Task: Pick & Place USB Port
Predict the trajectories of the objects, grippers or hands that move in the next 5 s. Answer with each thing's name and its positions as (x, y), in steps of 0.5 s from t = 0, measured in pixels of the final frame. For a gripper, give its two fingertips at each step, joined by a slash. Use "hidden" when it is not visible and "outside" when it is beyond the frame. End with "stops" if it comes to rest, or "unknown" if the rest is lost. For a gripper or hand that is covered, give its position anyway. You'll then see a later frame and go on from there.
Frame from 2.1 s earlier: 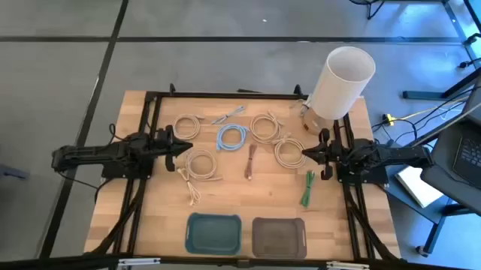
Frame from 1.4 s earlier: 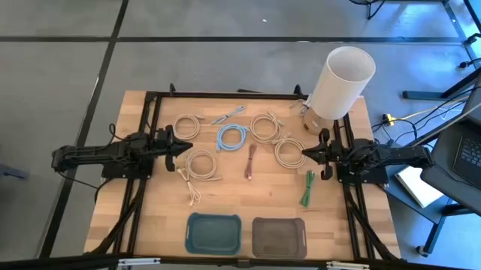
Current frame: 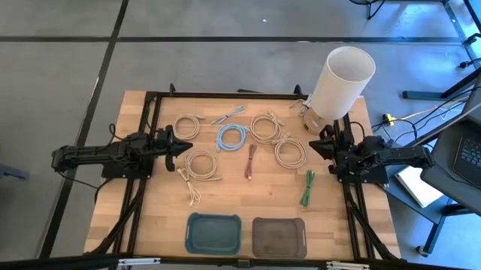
robot's left gripper: (194, 145)/(194, 145) (193, 144)/(193, 144) (180, 124)/(180, 124) (151, 111)/(151, 111) (181, 92)/(181, 93) (230, 83)/(230, 83) (215, 117)/(215, 117) (218, 123)/(218, 123) (208, 141)/(208, 141) (180, 146)/(180, 146) (177, 139)/(177, 139)
robot's right gripper: (310, 144)/(310, 142) (314, 136)/(314, 135) (326, 120)/(326, 119) (348, 116)/(348, 115) (325, 101)/(325, 99) (331, 107)/(331, 105) (323, 143)/(324, 142) (294, 146)/(295, 145) (304, 153)/(305, 153) (305, 176)/(306, 176) (299, 167)/(309, 165)

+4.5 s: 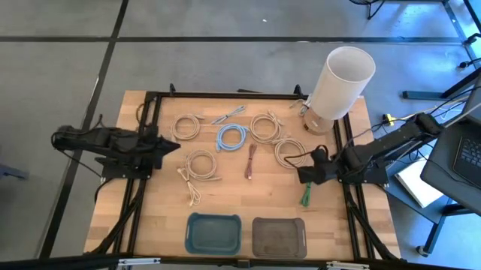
green USB cable: (307, 189) (307, 189) (307, 189) (308, 189) (309, 186) (306, 178) (297, 182) (289, 208) (283, 225) (279, 229) (279, 230)
robot's left gripper: (180, 146)/(180, 146) (177, 139)/(177, 139) (177, 139)/(177, 139) (177, 138)/(177, 138) (177, 138)/(177, 138) (177, 136)/(177, 136) (176, 133)/(176, 134) (176, 128)/(176, 129) (180, 133)/(180, 133) stops
robot's right gripper: (305, 176)/(306, 176) (299, 167)/(309, 165) (304, 188)/(313, 188) (306, 189)/(313, 189) (310, 187)/(311, 187) (301, 174)/(301, 174) (296, 186)/(296, 186) (289, 218)/(289, 217) (280, 229)/(280, 228) (277, 231)/(277, 230) (280, 233)/(281, 232)

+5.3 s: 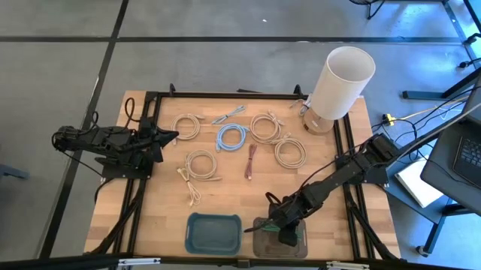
robot's right gripper: (281, 231)/(281, 231) (277, 238)/(278, 229) (266, 227)/(267, 219) (240, 162)/(243, 158) (240, 156)/(248, 151) (242, 156)/(251, 155) (242, 160)/(250, 161) (242, 148)/(249, 143) (241, 161)/(247, 158) (243, 161)/(250, 158) (247, 162)/(254, 160)

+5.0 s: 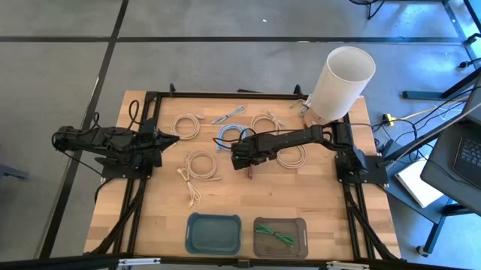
reddish USB cable: (250, 161) (252, 160) (259, 162) (271, 188) (282, 214) (285, 232) (281, 235) stops
robot's right gripper: (247, 162)/(254, 160) (251, 163)/(252, 162) (259, 162)/(260, 162) (269, 173)/(269, 173) (282, 218)/(282, 217) (284, 235)/(284, 234) (281, 240)/(281, 239) (277, 236)/(277, 235) (279, 234)/(279, 233) (279, 240)/(280, 232) (282, 240)/(282, 229)

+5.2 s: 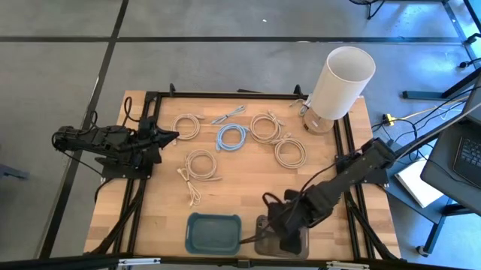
robot's left gripper: (180, 134)/(180, 134) (181, 138)/(181, 138) (181, 164)/(181, 164) (175, 188)/(175, 188) (201, 177)/(201, 177) (200, 178)/(200, 178) (185, 179)/(185, 179) (183, 180)/(191, 178) (185, 185)/(193, 182) (183, 185)/(191, 183) (190, 180)/(190, 180)
robot's right gripper: (283, 232)/(284, 221) (246, 171)/(250, 162) (254, 135)/(259, 127) (258, 135)/(262, 127) (269, 137)/(273, 130) (303, 127)/(308, 120) (323, 131)/(327, 123) stops

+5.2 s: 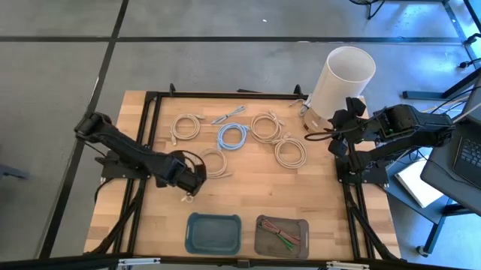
white bundled USB cable: (190, 183) (219, 159) (248, 138) (268, 130) (272, 130) (271, 132) (273, 139) (283, 169) (293, 200) (293, 221) (288, 233)
robot's left gripper: (188, 177)/(188, 177) (204, 142)/(205, 142) (250, 144)/(250, 144) (269, 139)/(269, 139) (271, 134)/(271, 134) (270, 135)/(270, 136) (271, 134)/(270, 138) (250, 122)/(250, 134) (219, 103)/(221, 115) (209, 107)/(211, 119) (209, 107)/(211, 119)
robot's right gripper: (324, 129)/(328, 121) (317, 128)/(321, 120) (300, 129)/(303, 121) (284, 135)/(285, 125) (271, 139)/(271, 129) (269, 134)/(269, 127) (267, 134)/(267, 133) (293, 137)/(293, 137) (299, 191)/(299, 191) (287, 225)/(287, 225) (282, 234)/(282, 233)

